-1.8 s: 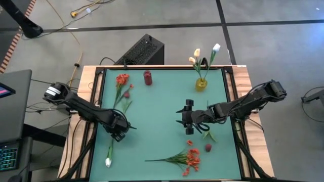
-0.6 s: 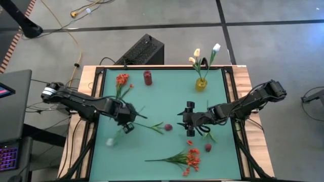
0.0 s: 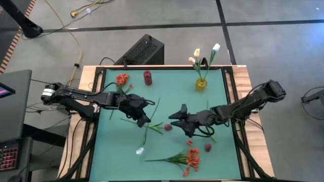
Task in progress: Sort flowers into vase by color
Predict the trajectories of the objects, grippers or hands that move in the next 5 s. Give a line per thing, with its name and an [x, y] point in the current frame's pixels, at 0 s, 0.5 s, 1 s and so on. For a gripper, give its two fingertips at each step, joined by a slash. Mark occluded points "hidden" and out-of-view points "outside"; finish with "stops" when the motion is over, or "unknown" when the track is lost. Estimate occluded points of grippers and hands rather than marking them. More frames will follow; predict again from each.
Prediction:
white tulip: [148, 128] [149, 130] [149, 132] [149, 134] [156, 137] [183, 97] [205, 68] [205, 63] [204, 63] [199, 62] [199, 65]
robot's left gripper: [150, 121]/[150, 121] [152, 122]/[152, 122] [151, 123]/[151, 123] [152, 123]/[153, 124] [151, 106]/[152, 109] [153, 115]/[152, 121] [153, 115]/[151, 121] [152, 118]/[150, 123] stops
robot's right gripper: [171, 123]/[169, 117] [157, 119]/[156, 116] [153, 116]/[151, 115] [152, 118]/[152, 118] [166, 125]/[166, 124] [192, 93]/[192, 93] [201, 74]/[201, 74] [199, 71]/[200, 71] [199, 71]/[200, 71] [198, 72]/[202, 70] [196, 75]/[201, 71]

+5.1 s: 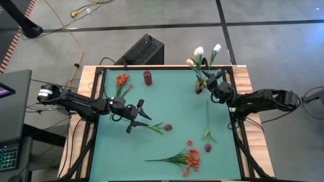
dark red tulip: [149, 126] [149, 126] [149, 126] [149, 126] [148, 126] [148, 126] [148, 125] [149, 90] [149, 55] [148, 47] [150, 49]
robot's left gripper: [151, 120]/[149, 125] [151, 120]/[149, 126] [152, 113]/[151, 118] [153, 125]/[152, 130] [150, 125]/[149, 130] [147, 125]/[146, 129] [147, 126]/[147, 126] [159, 94]/[159, 94] [150, 55]/[150, 55] stops
robot's right gripper: [196, 75]/[201, 71] [198, 78]/[204, 74] [187, 105]/[190, 98] [185, 115]/[187, 108] stops

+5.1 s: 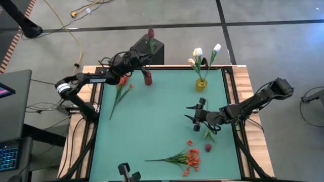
dark red tulip: [151, 49] [151, 50] [151, 57] [153, 61] stops
dark red tulip: [209, 128] [209, 128] [209, 128] [209, 128] [209, 128] [209, 128] [209, 128] [209, 128] [201, 125] [190, 120] [176, 116]
robot's left gripper: [152, 54]/[152, 54] [152, 56]/[152, 56] [151, 61]/[151, 62] [148, 69]/[149, 70] [141, 77]/[142, 80] [146, 102]/[146, 105] [145, 107]/[145, 111] [145, 108]/[144, 111] [145, 108]/[144, 112] [152, 110]/[152, 114] [158, 112]/[157, 117]
robot's right gripper: [184, 115]/[186, 108] [185, 115]/[186, 108] [184, 114]/[186, 107] [184, 114]/[186, 107] [188, 120]/[188, 113] [201, 123]/[198, 118] [207, 121]/[202, 117] [212, 121]/[207, 118] [209, 125]/[209, 125] [194, 127]/[194, 127] [172, 117]/[172, 117]

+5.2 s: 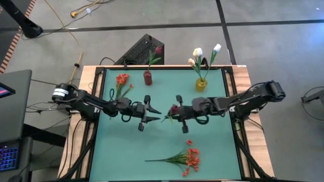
dark red tulip: [170, 114] [166, 109] [166, 107] [166, 105] [164, 101] [149, 69] [143, 51] [143, 51] [146, 53] [145, 63] [145, 70]
robot's left gripper: [161, 114]/[160, 118] [162, 112]/[161, 116] [162, 111]/[161, 115] [163, 109]/[162, 109] [162, 108]/[162, 108] [148, 72]/[148, 73] [147, 61]/[147, 61] [147, 61]/[147, 61] [147, 63]/[147, 63] [148, 66]/[148, 66] [143, 66]/[146, 71]
robot's right gripper: [166, 117]/[166, 117] [161, 113]/[161, 113] [161, 110]/[161, 110] [161, 108]/[161, 108] [161, 111]/[161, 105] [170, 111]/[170, 103] [171, 112]/[171, 104] [171, 113]/[171, 105] stops

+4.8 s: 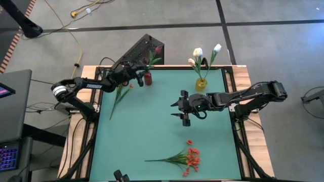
orange-red flower bunch: [120, 92] [120, 92] [120, 92] [120, 92] [121, 92] [122, 89] [126, 70] [129, 50] [134, 40] [139, 42] [141, 43]
robot's left gripper: [146, 66]/[149, 69] [134, 72]/[137, 77] [120, 86]/[124, 90] [117, 92]/[122, 96] [116, 95]/[120, 99] [119, 96]/[120, 97] [121, 75]/[121, 75] [124, 47]/[124, 47] [138, 49]/[138, 49] stops
robot's right gripper: [171, 115]/[171, 106] [171, 114]/[171, 106] [171, 115]/[171, 106] [173, 118]/[172, 110] stops

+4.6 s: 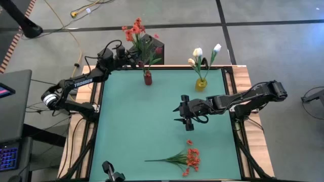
orange-red flower bunch: [140, 42] [141, 43] [141, 44] [141, 44] [139, 44] [140, 44] [144, 49] [148, 53] [151, 57] stops
robot's left gripper: [140, 51]/[140, 51] [140, 49]/[140, 49] [141, 50]/[141, 50] [144, 51]/[144, 51] [141, 51]/[141, 51] [142, 52]/[142, 52] [144, 54]/[144, 54] [148, 60]/[148, 60] [151, 64]/[151, 64] [150, 67]/[150, 67] [149, 68]/[150, 69]

